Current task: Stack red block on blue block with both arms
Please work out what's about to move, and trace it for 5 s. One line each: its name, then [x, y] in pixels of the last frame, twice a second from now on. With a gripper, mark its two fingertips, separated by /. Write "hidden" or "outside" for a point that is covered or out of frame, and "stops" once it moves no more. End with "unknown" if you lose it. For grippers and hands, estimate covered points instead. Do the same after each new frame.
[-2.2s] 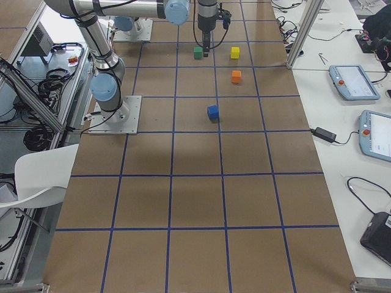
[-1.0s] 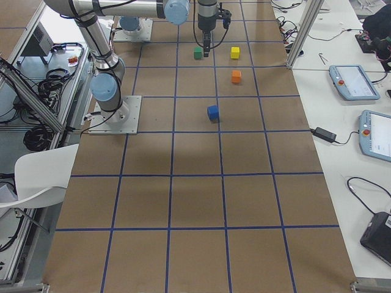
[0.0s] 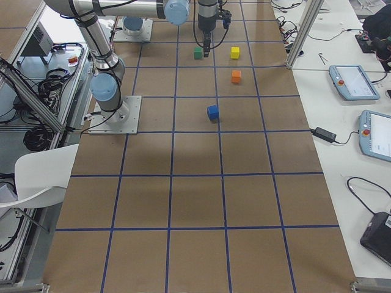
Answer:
red block: hidden hidden [211, 34] [211, 47] [212, 59] [215, 64] stops
robot's left gripper: [203, 20]/[205, 26] [206, 20]/[207, 25] [212, 25]/[212, 30] [210, 44]/[209, 48] [213, 57]/[213, 62] [219, 57]/[218, 64] [223, 27]/[222, 35] outside outside outside outside
robot's right gripper: [206, 45]/[206, 57] [206, 45]/[206, 57] [206, 45]/[206, 57] [206, 45]/[206, 57] [206, 45]/[206, 57] [206, 45]/[206, 57] [206, 45]/[206, 57] [206, 46]/[206, 58] [206, 52]/[206, 64] [211, 55]/[211, 67] [212, 52]/[213, 63]

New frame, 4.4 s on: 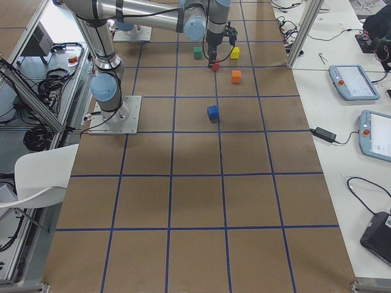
red block: [215, 64] [215, 64] [215, 64] [215, 64] [215, 64] [215, 64] [218, 62] [220, 63] [217, 80] [215, 92] [216, 99]
robot's right gripper: [209, 56]/[210, 68] [212, 52]/[213, 63] [213, 54]/[213, 64] [213, 55]/[213, 65] [212, 57]/[212, 67] [211, 60]/[211, 68] [213, 57]/[213, 63] [217, 58]/[216, 64] [213, 73]/[213, 80] [209, 90]/[211, 98] [211, 98]/[213, 105]

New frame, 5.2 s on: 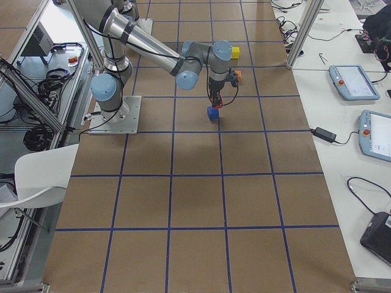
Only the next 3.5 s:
robot's right gripper: [212, 99]/[214, 107] [212, 101]/[215, 108] [212, 102]/[215, 110] [211, 101]/[214, 111] [210, 94]/[214, 107] [213, 78]/[215, 91] [211, 52]/[211, 64] [208, 43]/[208, 55]

